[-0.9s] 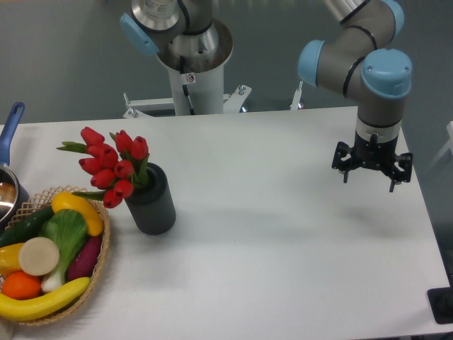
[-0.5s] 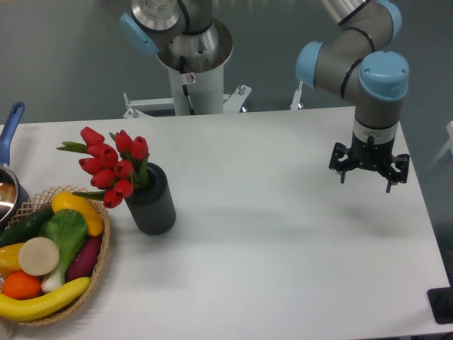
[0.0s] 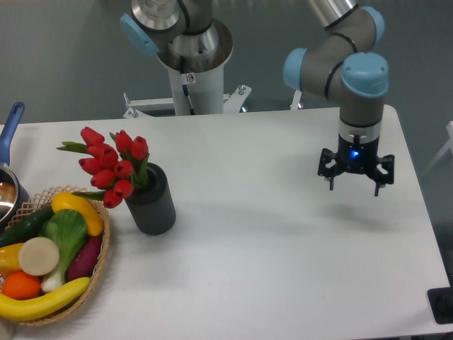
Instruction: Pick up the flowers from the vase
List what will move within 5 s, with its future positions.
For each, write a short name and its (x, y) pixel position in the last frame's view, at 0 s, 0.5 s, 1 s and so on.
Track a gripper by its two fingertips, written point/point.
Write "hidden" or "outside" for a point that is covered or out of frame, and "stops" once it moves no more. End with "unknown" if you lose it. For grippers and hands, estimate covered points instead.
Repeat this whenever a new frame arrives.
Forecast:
gripper: (375, 192)/(334, 187) (340, 200)/(298, 191) (280, 194)/(239, 177) (206, 197)/(169, 170) (180, 164)/(144, 138) (204, 157)/(166, 135) (181, 154)/(146, 130) (173, 171)/(142, 145) (158, 176)/(129, 148) (137, 184)/(115, 158) (137, 179)/(137, 179)

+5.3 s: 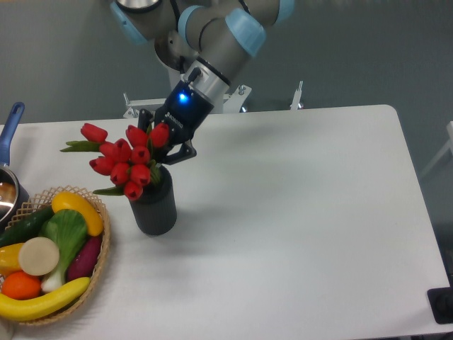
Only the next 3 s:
red tulip bouquet: (128, 159) (118, 143) (128, 125) (138, 107) (216, 134) (319, 183) (343, 212)
gripper: (140, 170)/(140, 170) (123, 155)/(123, 155) (112, 144)/(112, 144) (125, 128)/(125, 128) (241, 144)/(241, 144) (321, 180)/(321, 180) (342, 202)/(342, 202)

